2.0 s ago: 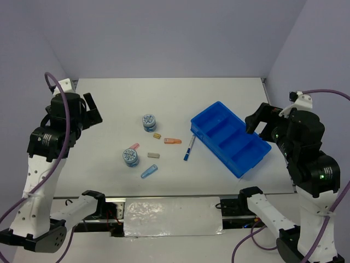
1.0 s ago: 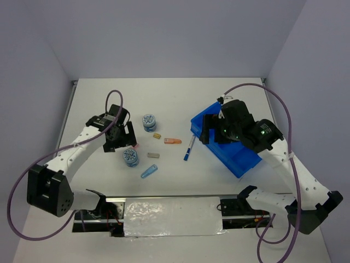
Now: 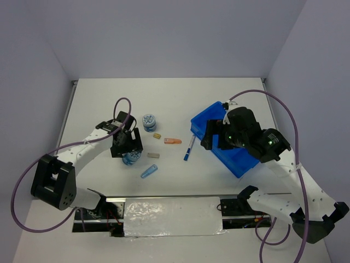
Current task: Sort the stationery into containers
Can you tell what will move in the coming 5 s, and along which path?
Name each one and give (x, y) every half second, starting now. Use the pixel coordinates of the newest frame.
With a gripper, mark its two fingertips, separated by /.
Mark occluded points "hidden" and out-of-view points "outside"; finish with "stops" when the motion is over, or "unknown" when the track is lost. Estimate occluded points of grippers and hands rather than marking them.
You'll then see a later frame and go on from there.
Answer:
blue jar with patterned lid: (132, 157) (129, 158) (129, 158) (143, 150) (206, 108) (208, 112) (206, 116) (209, 118) (214, 116) hidden (215, 116)
robot's left gripper: (122, 156)/(140, 151) (118, 152)/(136, 148) (118, 157)/(136, 153) (131, 149)/(146, 146) (199, 104)/(212, 102) (198, 110)/(211, 110) (198, 115)/(212, 115) (195, 104)/(213, 104) (109, 92)/(129, 83) (88, 134)/(109, 126) (89, 142)/(111, 136)
robot's right gripper: (201, 142)/(220, 141) (200, 142)/(219, 141) (199, 143)/(218, 142) (201, 143)/(220, 142) (231, 133)/(252, 140) (237, 142)/(258, 148) (233, 143)/(254, 148) (224, 139)/(245, 143) (187, 129)/(205, 128) (143, 130)/(159, 123) (142, 125)/(157, 118)

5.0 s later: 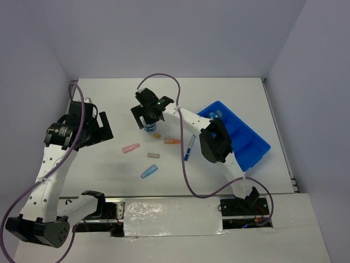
blue jar with patterned lid: (149, 123) (148, 123) (172, 102) (206, 115) (207, 119) (207, 120) (205, 122) (203, 123) (203, 123) hidden hidden
robot's left gripper: (89, 142)/(110, 135) (90, 142)/(112, 137) (94, 139)/(115, 135) (99, 137)/(119, 134) (99, 138)/(119, 134) (99, 138)/(119, 134) (99, 138)/(119, 134) (100, 139)/(120, 135) (100, 138)/(120, 134) (91, 133)/(113, 129) (96, 140)/(117, 136)
robot's right gripper: (142, 126)/(157, 118) (143, 123)/(154, 118) (163, 102)/(175, 102) (206, 107)/(214, 114) (206, 114)/(213, 121) (205, 114)/(213, 121) (205, 115)/(212, 123) (204, 116)/(214, 126) (208, 110)/(221, 117) (184, 137)/(200, 137) (186, 146)/(195, 147)

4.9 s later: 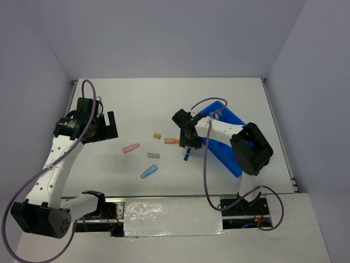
white marker with blue cap: (189, 148) (187, 150) (220, 118) (222, 128) (223, 137) hidden hidden (215, 131) stops
orange highlighter: (173, 141) (173, 141) (173, 141) (173, 141) (173, 141) (173, 141) (173, 143) (183, 133) (232, 132) (235, 144) (236, 144)
robot's left gripper: (96, 139)/(116, 135) (97, 141)/(118, 137) (97, 136)/(118, 132) (93, 138)/(115, 134) (91, 141)/(113, 137) (97, 140)/(118, 136) (98, 141)/(119, 137) (99, 144)/(119, 140) (100, 143)/(120, 139) (105, 138)/(124, 134) (110, 149)/(127, 139)
robot's right gripper: (186, 146)/(196, 147) (188, 150)/(189, 150) (221, 117)/(223, 118) (226, 127)/(228, 128) (214, 118)/(224, 123) (168, 135)/(179, 126) (167, 148)/(174, 139) (173, 139)/(177, 137) (233, 129)/(237, 132) (234, 132)/(243, 141) (223, 119)/(235, 125)

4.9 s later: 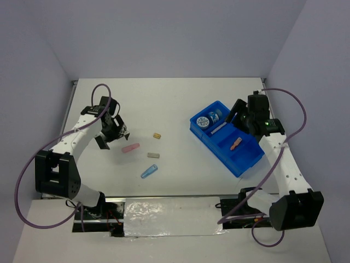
pink highlighter: (131, 148) (131, 148) (130, 149) (129, 149) (133, 147) (158, 142) (166, 139) (199, 131) (237, 139) (237, 146) (237, 146)
robot's left gripper: (109, 148)/(126, 139) (118, 132)/(136, 129) (119, 146)/(137, 147) (124, 149)/(135, 149) (129, 150)/(135, 151) (159, 139)/(163, 141) (165, 138)/(169, 140) (156, 131)/(170, 138) (130, 143)/(150, 145) (131, 157)/(149, 159) (138, 166)/(155, 170)
robot's right gripper: (226, 118)/(237, 125) (219, 133)/(231, 136) (216, 137)/(228, 138) (214, 136)/(225, 138) (207, 134)/(218, 136) (178, 121)/(188, 127) (166, 128)/(174, 132) (174, 131)/(176, 132) (239, 134)/(241, 135) (236, 135)/(246, 142) (230, 123)/(241, 129)

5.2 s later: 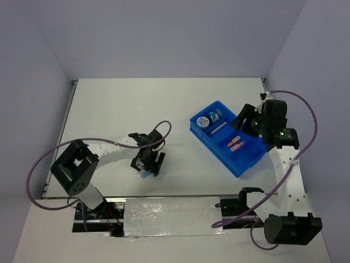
light blue highlighter: (149, 172) (160, 177) (184, 162) (185, 158) (185, 155) (191, 151) (221, 141) (235, 146) (235, 149) stops
grey eraser: hidden hidden hidden hidden hidden hidden hidden hidden (154, 156) (154, 156) (164, 155)
robot's left gripper: (139, 170)/(155, 175) (156, 176)/(161, 178) (180, 166)/(185, 168) (179, 163)/(184, 166) (180, 159)/(184, 162) (179, 157)/(184, 159) (164, 151)/(183, 157) (145, 149)/(165, 150) (143, 150)/(161, 153) (149, 154)/(160, 155) (156, 154)/(167, 155)
robot's right gripper: (231, 123)/(241, 128) (214, 130)/(225, 135) (183, 146)/(193, 151) (177, 150)/(186, 153) (182, 144)/(193, 148) (180, 150)/(183, 151) (221, 135)/(224, 137) (235, 138)/(243, 145) (233, 118)/(244, 126) (232, 126)/(245, 131) (235, 116)/(249, 122)

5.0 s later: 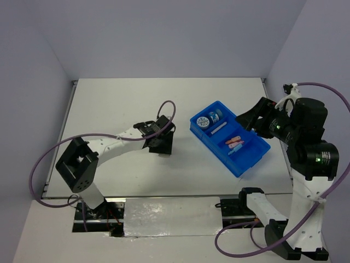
grey eraser: (164, 155) (233, 139) (247, 156) (244, 161) (241, 162) stops
small yellow eraser: hidden hidden (157, 136) (157, 136) hidden (157, 136) (157, 136) (157, 137) (167, 139) (214, 133) (246, 145)
robot's left gripper: (159, 152)/(170, 153) (226, 135)/(236, 136) (245, 153)/(254, 155) (239, 154)/(254, 157) (195, 105)/(213, 102) (141, 136)/(158, 132) (146, 138)/(162, 133) (154, 137)/(159, 135) (162, 137)/(167, 136) (223, 123)/(228, 123) (245, 144)/(250, 144)
robot's right gripper: (236, 116)/(249, 121) (241, 119)/(255, 125) (242, 125)/(256, 130) (239, 127)/(253, 132) (239, 127)/(253, 131) (235, 129)/(249, 135) (234, 135)/(248, 138) (232, 135)/(246, 138) (232, 131)/(246, 134) (241, 122)/(256, 125) (247, 120)/(263, 123)

